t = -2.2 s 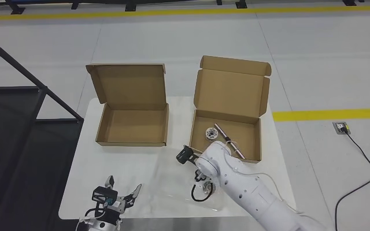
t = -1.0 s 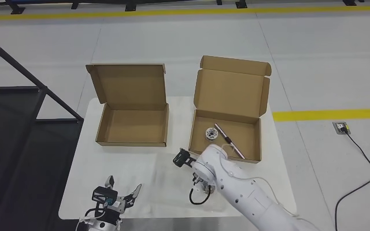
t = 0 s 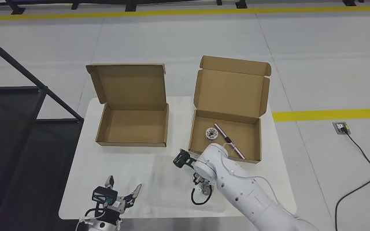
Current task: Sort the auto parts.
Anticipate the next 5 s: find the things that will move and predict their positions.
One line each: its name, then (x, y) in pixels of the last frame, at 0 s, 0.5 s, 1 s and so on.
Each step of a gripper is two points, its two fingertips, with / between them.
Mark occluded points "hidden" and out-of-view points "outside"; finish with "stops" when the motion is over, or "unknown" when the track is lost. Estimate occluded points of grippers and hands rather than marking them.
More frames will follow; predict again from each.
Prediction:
robot's left gripper: (107, 176)/(142, 186) (107, 176)/(142, 186) (107, 176)/(142, 186) (107, 176)/(142, 186) (107, 176)/(142, 186) (107, 176)/(142, 186) (107, 176)/(142, 186) (107, 176)/(142, 186) (98, 173)/(134, 179) (89, 177)/(125, 180) (94, 179)/(129, 185)
robot's right gripper: (194, 185)/(205, 169) (193, 184)/(203, 169) (192, 186)/(204, 169) (195, 182)/(201, 173) (194, 180)/(200, 172) (187, 172)/(193, 163) (170, 156)/(175, 145) (170, 156)/(175, 145) (156, 142)/(162, 131) (146, 133)/(152, 123) (145, 134)/(151, 125)

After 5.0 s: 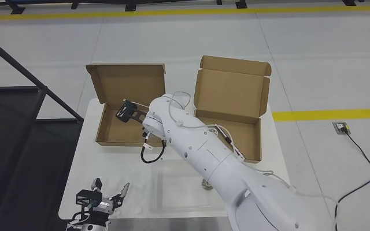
metal flanged hub: (208, 184) (208, 184) (208, 184) (208, 186) (208, 188) (208, 191) (208, 193) (208, 196) (208, 198) (209, 200) (209, 203)
open cardboard box: (130, 105) (130, 105) (130, 105) (130, 107) (130, 109) (130, 111) (130, 113) (129, 115) (129, 117) (129, 119) (129, 121)
clear plastic tray: (188, 187) (188, 187) (188, 187) (188, 189) (188, 191) (188, 194) (188, 196) (188, 199) (188, 201) (188, 204) (188, 206)

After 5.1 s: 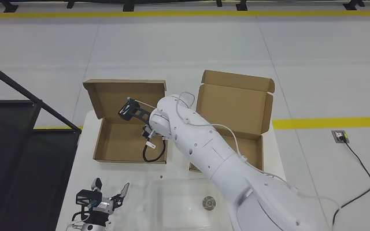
robot's right gripper: (144, 134)/(150, 126) (144, 134)/(150, 126) (144, 134)/(150, 126) (143, 142)/(149, 133) (146, 149)/(153, 142) (146, 150)/(153, 143) (146, 150)/(152, 143) (150, 155)/(156, 148) (157, 153)/(164, 147) (156, 153)/(163, 147) (152, 155)/(165, 144)

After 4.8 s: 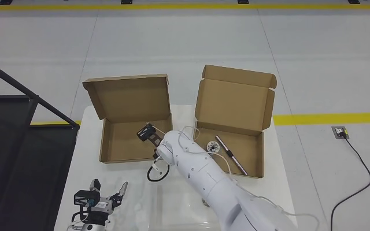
robot's right gripper: (151, 158)/(167, 144) (143, 157)/(159, 138) (132, 166)/(145, 141) (145, 194)/(162, 155) (146, 199)/(163, 160) (171, 222)/(191, 184) (177, 223)/(197, 187) (191, 220)/(211, 189) (201, 212)/(213, 195) (204, 208)/(215, 195) (205, 207)/(214, 197)

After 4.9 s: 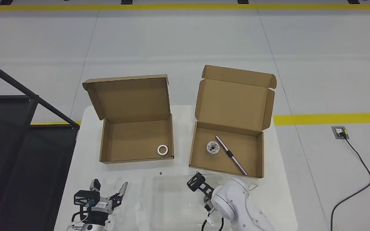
silver metal ring: (162, 150) (162, 150) hidden hidden hidden hidden hidden hidden hidden (162, 159) (162, 161)
open cardboard box: (133, 118) (133, 118) (133, 118) (133, 118) (133, 118) (133, 118) (133, 118) (133, 118) (134, 121) (136, 125) (137, 125)
robot's right gripper: (206, 207)/(214, 197) (207, 204)/(210, 201) (203, 199)/(206, 196) (181, 177)/(184, 173) (143, 146)/(146, 142) (136, 149)/(138, 145) (141, 149)/(144, 145) (156, 149)/(159, 146) (162, 155)/(164, 153) (162, 164)/(164, 161) (161, 148)/(164, 145)

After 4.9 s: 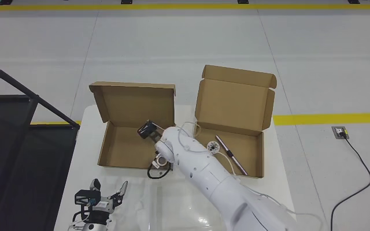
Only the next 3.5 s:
robot's right gripper: (160, 150)/(163, 147) (162, 146)/(165, 144) (152, 151)/(171, 135) (137, 153)/(155, 132) (138, 153)/(153, 134) (153, 163)/(183, 137) (153, 163)/(183, 137) (171, 182)/(203, 151)

